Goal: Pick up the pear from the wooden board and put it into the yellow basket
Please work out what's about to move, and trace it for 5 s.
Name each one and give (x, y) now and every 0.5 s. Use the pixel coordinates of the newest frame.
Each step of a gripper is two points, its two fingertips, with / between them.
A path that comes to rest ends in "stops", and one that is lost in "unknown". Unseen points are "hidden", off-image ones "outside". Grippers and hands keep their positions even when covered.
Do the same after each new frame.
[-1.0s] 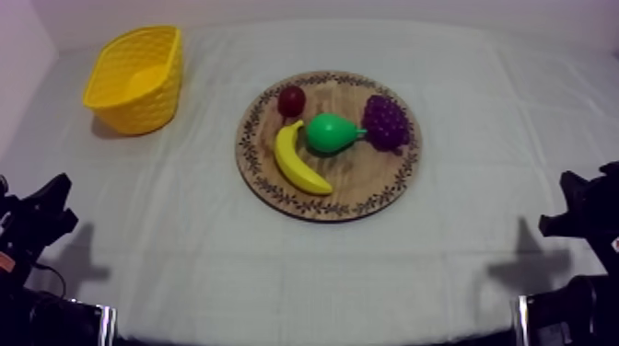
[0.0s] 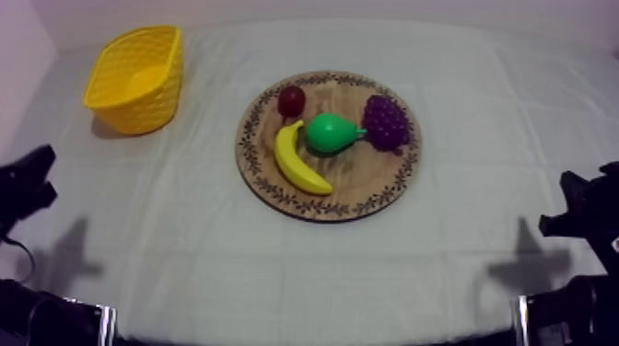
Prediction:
green toy pear: (332, 133) (332, 133) (332, 133) (332, 133) (332, 133) (332, 133) (332, 133) (331, 134) (327, 125) (269, 65) (165, 46)
robot's left gripper: (50, 153)/(53, 153) (87, 17)/(90, 18) (247, 46)/(252, 49) (268, 105)/(282, 115) (246, 102)/(304, 139) (264, 105)/(316, 146) (299, 115)/(341, 160) (303, 129)/(339, 164) (304, 123)/(335, 149) (252, 75)/(292, 97) (140, 50)/(181, 58)

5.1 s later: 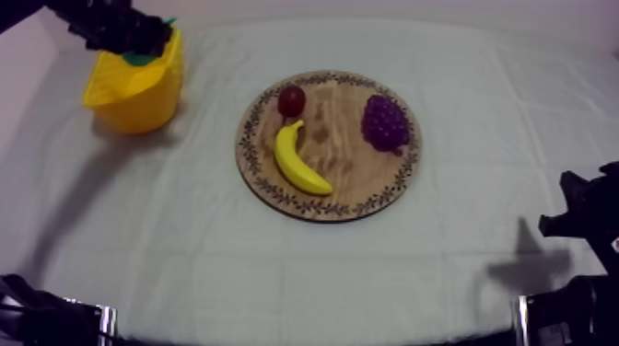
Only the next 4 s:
green toy pear: (143, 45) (128, 57) (137, 76) (143, 91) (147, 92) stops
robot's left gripper: (126, 58)/(166, 64) (108, 64)/(145, 65) (129, 88)/(163, 89) (123, 89)/(159, 90) (117, 83)/(121, 83) (72, 124)/(74, 124) (61, 188)/(61, 188) (63, 182)/(63, 182) (67, 182)/(67, 182)

